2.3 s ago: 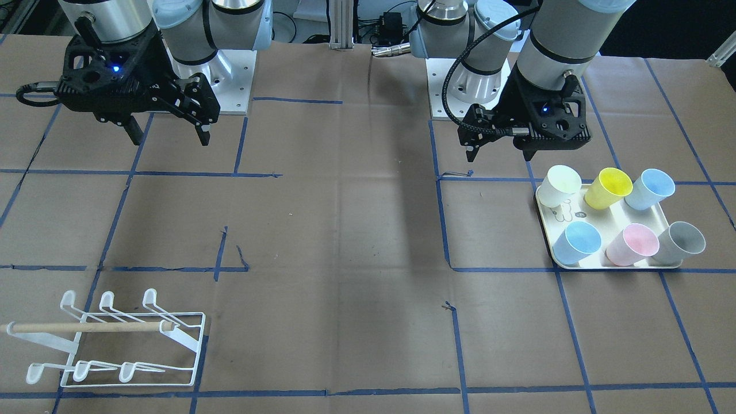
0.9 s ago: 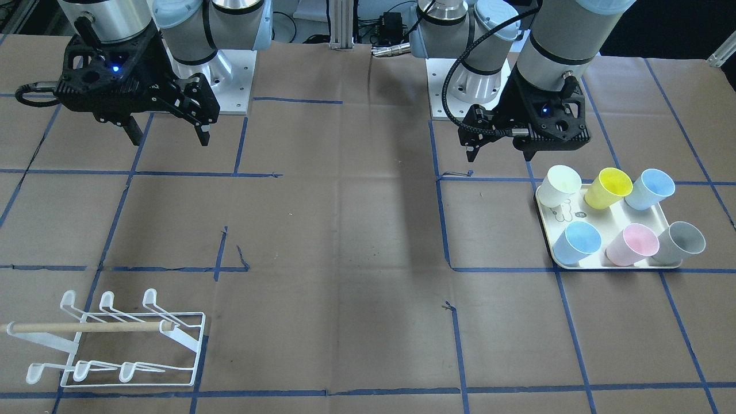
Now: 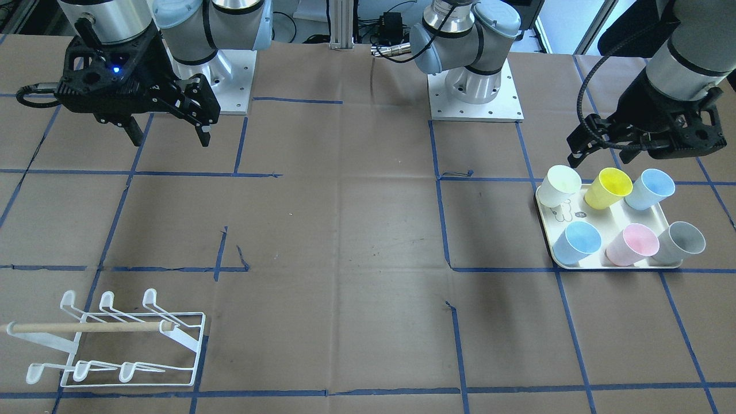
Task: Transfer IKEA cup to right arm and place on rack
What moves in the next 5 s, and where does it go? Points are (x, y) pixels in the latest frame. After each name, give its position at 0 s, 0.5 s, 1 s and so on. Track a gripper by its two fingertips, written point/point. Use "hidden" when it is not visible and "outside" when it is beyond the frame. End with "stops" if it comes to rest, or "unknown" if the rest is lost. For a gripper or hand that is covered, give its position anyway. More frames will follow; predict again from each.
light blue cup: (577, 241) (577, 241) (577, 241) (577, 241) (578, 242) (584, 244) (612, 243) (595, 236) (562, 227) (508, 239) (448, 258)
robot's left gripper: (628, 163)/(581, 167) (624, 203)/(579, 203) (601, 231)/(559, 229) (586, 237)/(547, 234) (579, 235)/(544, 233) (576, 232)/(568, 232) (599, 232)/(597, 232) (603, 213)/(602, 213) (542, 209)/(541, 209) (483, 213)/(482, 213) (439, 230)/(438, 229)
robot's right gripper: (205, 142)/(144, 142) (205, 142)/(145, 142) (206, 143)/(145, 143) (217, 166)/(158, 169) (242, 191)/(189, 198) (270, 189)/(229, 202) (280, 170)/(255, 187) (270, 140)/(263, 166) (268, 133)/(265, 162) (268, 134)/(265, 162) (268, 139)/(266, 166)

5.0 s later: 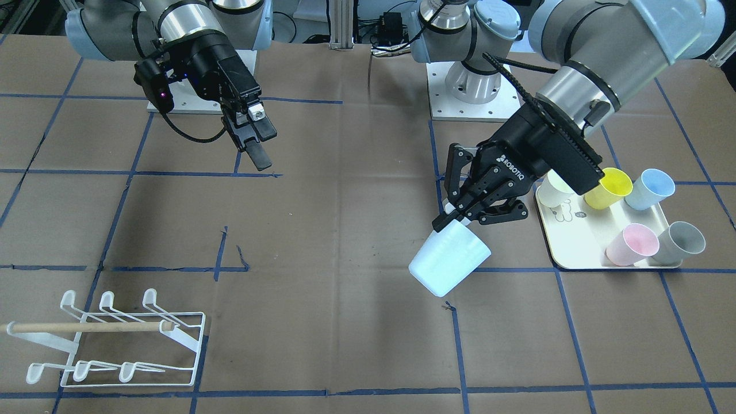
light blue cup: (450, 259) (407, 231) (364, 203) (339, 186) (337, 183) (337, 183) (337, 183) (337, 183) (337, 184) stops
robot's left gripper: (441, 230)/(439, 229) (404, 214)/(403, 212) (359, 176)/(359, 175) (335, 162)/(334, 161) (334, 161)/(333, 159) (334, 161)/(333, 160) (334, 161)/(333, 160) (334, 161)/(333, 160) (334, 162)/(333, 160) (347, 179)/(331, 156) (385, 195)/(351, 152)
robot's right gripper: (269, 139)/(266, 166) (266, 142)/(263, 168) (266, 150)/(268, 170) (285, 157)/(286, 173) (300, 161)/(298, 175) (319, 168)/(313, 176) (333, 179)/(325, 186) (337, 184)/(328, 190) (340, 187)/(332, 192) (340, 187)/(332, 191) (336, 198)/(327, 204)

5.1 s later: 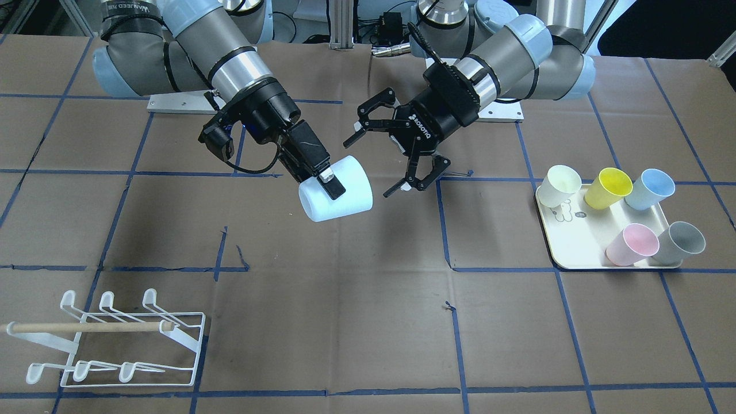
light blue cup: (336, 190) (239, 263) (143, 336) (117, 357) (102, 373) (114, 378) (134, 376) stops
robot's left gripper: (404, 199)/(365, 154) (468, 216)/(425, 174) (525, 255)/(478, 235) (537, 226)/(487, 225) (542, 167)/(492, 172) (560, 156)/(508, 156) (597, 138)/(547, 139) (610, 127)/(566, 126) (595, 152)/(554, 152) (574, 172)/(536, 171) (561, 176)/(526, 175)
robot's right gripper: (330, 208)/(320, 214) (248, 258)/(232, 266) (163, 333)/(130, 336) (123, 367)/(76, 369) (124, 379)/(77, 381) (134, 380)/(89, 381) (144, 372)/(99, 373) (145, 368)/(86, 369) (120, 344)/(51, 348) (128, 293)/(55, 299) (204, 221)/(158, 238)

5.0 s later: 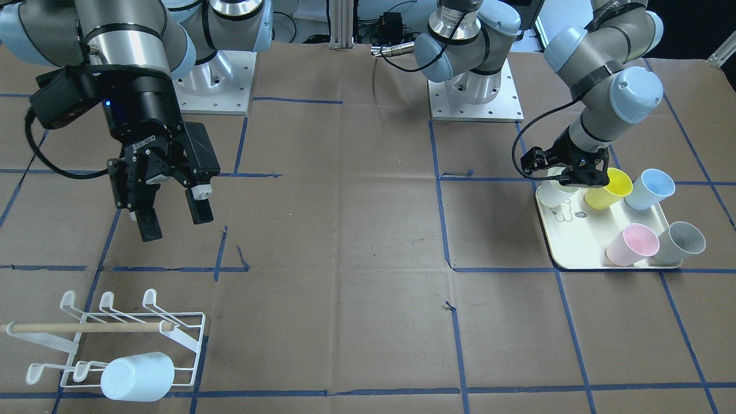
white cup: (559, 186) (573, 192) (586, 197) (601, 202) (617, 204) (565, 220) (514, 235) (462, 251) (434, 246) (408, 238) (383, 231)
robot's left gripper: (561, 176)/(526, 175) (559, 176)/(532, 175) (556, 182)/(554, 182) (586, 190)/(585, 190) (603, 190)/(602, 190) (566, 201)/(565, 201) (508, 213)/(507, 212) (456, 220)/(455, 219) (407, 221)/(406, 220) (383, 210)/(382, 209) (378, 203)/(377, 202)
robot's right gripper: (201, 224)/(154, 240) (248, 177)/(235, 201) (255, 158)/(260, 185) (257, 152)/(267, 179) (255, 154)/(265, 181) (251, 139)/(262, 173) (255, 145)/(266, 176) (283, 164)/(288, 182) (299, 166)/(305, 179) (312, 176)/(316, 184) (333, 204)/(332, 208)

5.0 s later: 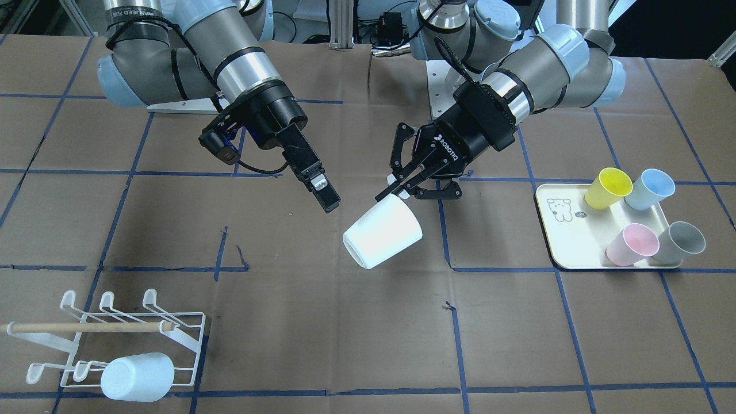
white cup: (383, 231) (383, 231) (383, 231) (382, 230) (381, 230) (381, 229) (382, 227) (385, 223) (282, 258) (165, 297) (52, 335)
robot's left gripper: (378, 203)/(377, 202) (378, 203)/(377, 202) (378, 202)/(377, 201) (378, 201)/(377, 200) (376, 200)/(375, 199) (376, 199)/(375, 198) (386, 208)/(370, 188) (424, 214)/(382, 165) (483, 230)/(438, 188) (540, 258)/(489, 242) (540, 202)/(489, 204)
robot's right gripper: (332, 203)/(332, 207) (349, 224)/(345, 226) (361, 228)/(353, 231) (377, 237)/(365, 239) (383, 239)/(371, 240) (384, 241)/(374, 243) (388, 238)/(378, 240) (386, 239)/(376, 241) (349, 262)/(342, 263) (224, 314)/(214, 316) (54, 352)/(26, 349)

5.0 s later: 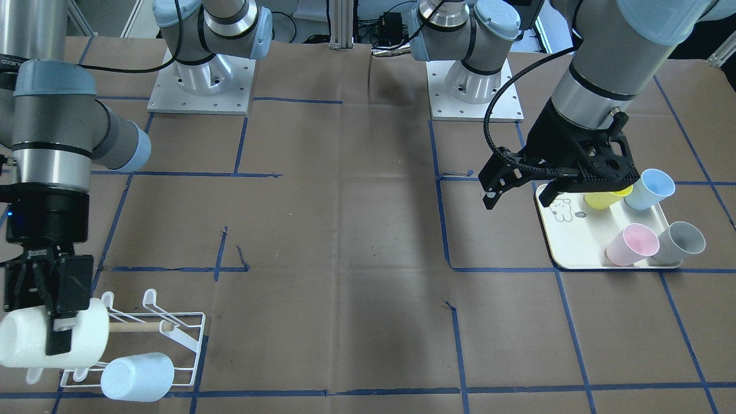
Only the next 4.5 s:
white cup: (53, 335) (31, 350) (8, 365) (5, 373) (13, 377) (33, 379) (53, 381) stops
robot's left gripper: (540, 205)/(490, 207) (530, 158)/(479, 162) (528, 158)/(476, 160) (530, 161)/(477, 164) stops
robot's right gripper: (60, 351)/(32, 349) outside outside (7, 391)/outside (15, 394)/outside (26, 390)/outside (31, 385)/outside (8, 364)/outside (60, 308)/outside (121, 261)/(59, 262)

